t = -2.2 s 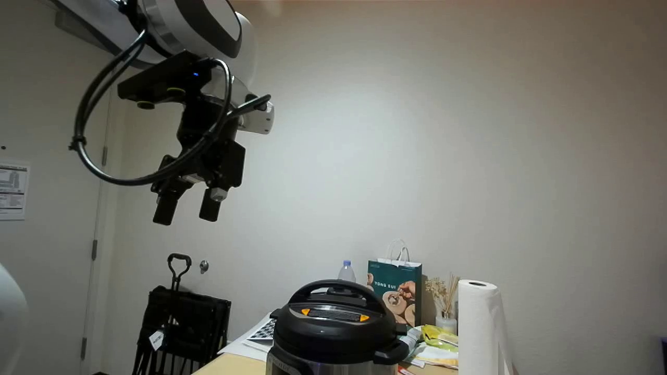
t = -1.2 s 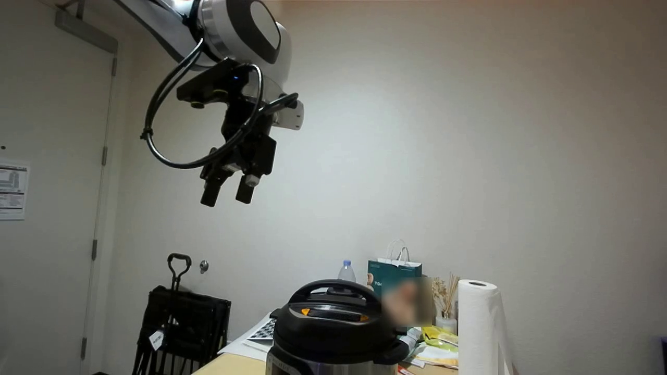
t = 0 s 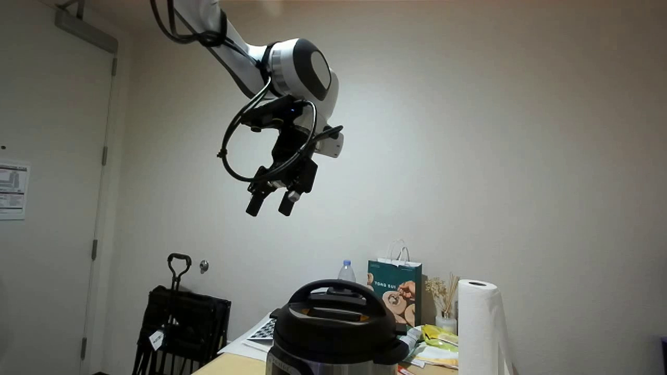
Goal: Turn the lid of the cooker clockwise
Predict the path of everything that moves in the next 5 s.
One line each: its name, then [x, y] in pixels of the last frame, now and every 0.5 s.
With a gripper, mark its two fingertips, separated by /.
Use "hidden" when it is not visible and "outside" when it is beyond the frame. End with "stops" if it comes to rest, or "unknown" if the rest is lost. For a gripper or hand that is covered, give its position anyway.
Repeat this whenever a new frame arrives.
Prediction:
gripper: [283, 214]/[253, 215] [256, 224]/[243, 226] [256, 235]/[248, 237] [258, 255]/[264, 254] [269, 259]/[279, 255] [288, 273]/[300, 266] [300, 284]/[312, 275] [303, 296]/[313, 288] [302, 299]/[310, 294] [303, 296]/[312, 293] [301, 287]/[313, 287]

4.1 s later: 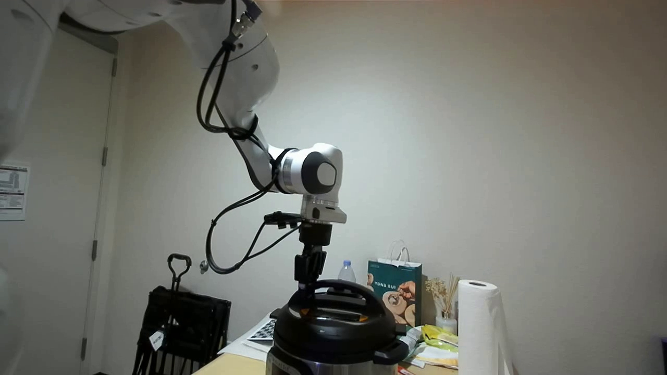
stainless steel cooker body: [335, 363] [329, 360] [324, 357] stops
gripper: [302, 299]/[310, 294] [303, 295]/[312, 292] [301, 286]/[313, 286] [293, 282]/[313, 283] [282, 269]/[294, 269] [299, 289]/[300, 289] [301, 286]/[308, 285] [313, 283]/[334, 279] [311, 283]/[338, 279] [320, 277]/[344, 272] [317, 283]/[339, 279]

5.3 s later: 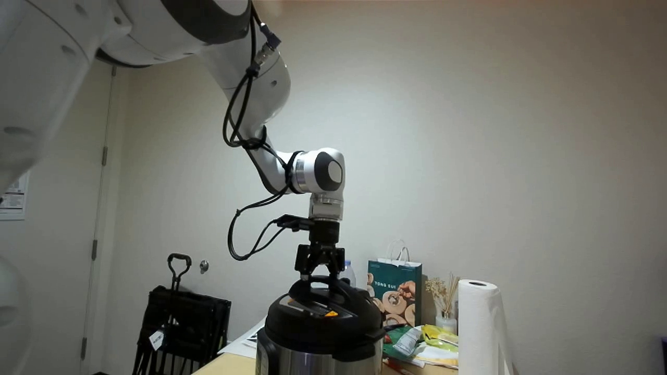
black cooker lid: [324, 318] [324, 317] [320, 311] stops

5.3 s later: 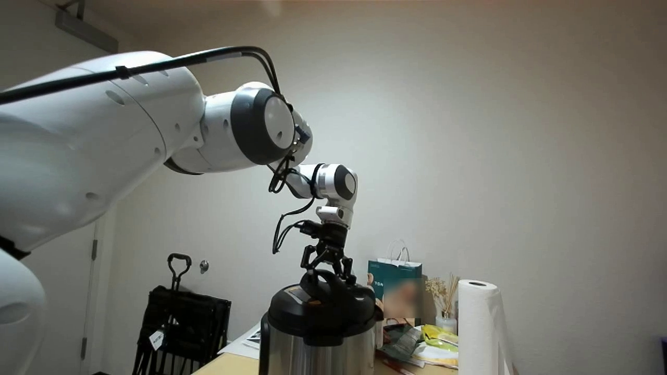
gripper: [314, 288]/[329, 292] [313, 287]/[328, 291] [312, 285]/[329, 290] [308, 257]/[338, 264] [303, 227]/[335, 234] [310, 211]/[343, 214] [310, 212]/[343, 216] [317, 210]/[353, 214] [290, 206]/[323, 220] [288, 212]/[321, 224] [293, 250]/[332, 261]

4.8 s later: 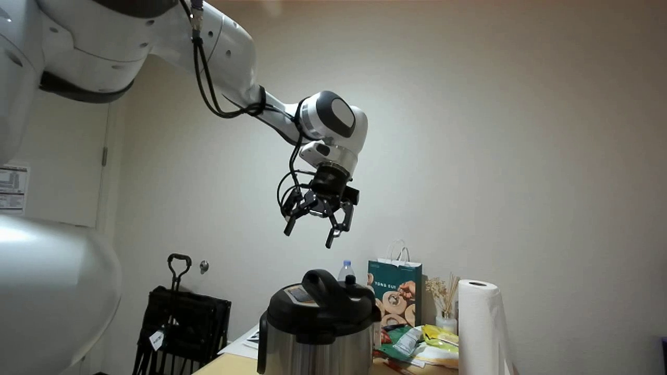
gripper: [288, 235]/[326, 245] [300, 265]/[340, 278] [300, 270]/[340, 283] [308, 288]/[350, 300] [308, 293]/[349, 305] [319, 311]/[360, 320] [339, 314]/[377, 316] [342, 316]/[379, 318] [330, 320]/[367, 325] [331, 325]/[356, 330] [334, 321]/[346, 323]

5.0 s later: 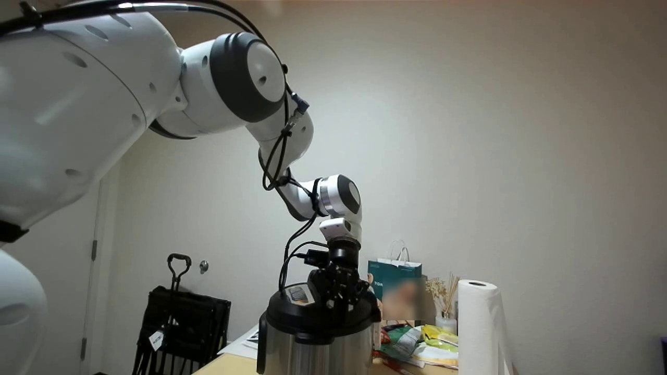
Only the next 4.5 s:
gripper: [334, 321]/[346, 323] [321, 293]/[323, 293] [320, 291]/[340, 293] [299, 275]/[337, 285] [296, 274]/[336, 284] [293, 286]/[330, 298] [297, 311]/[333, 327] [298, 312]/[334, 328] [315, 307]/[353, 322] [312, 311]/[350, 324]

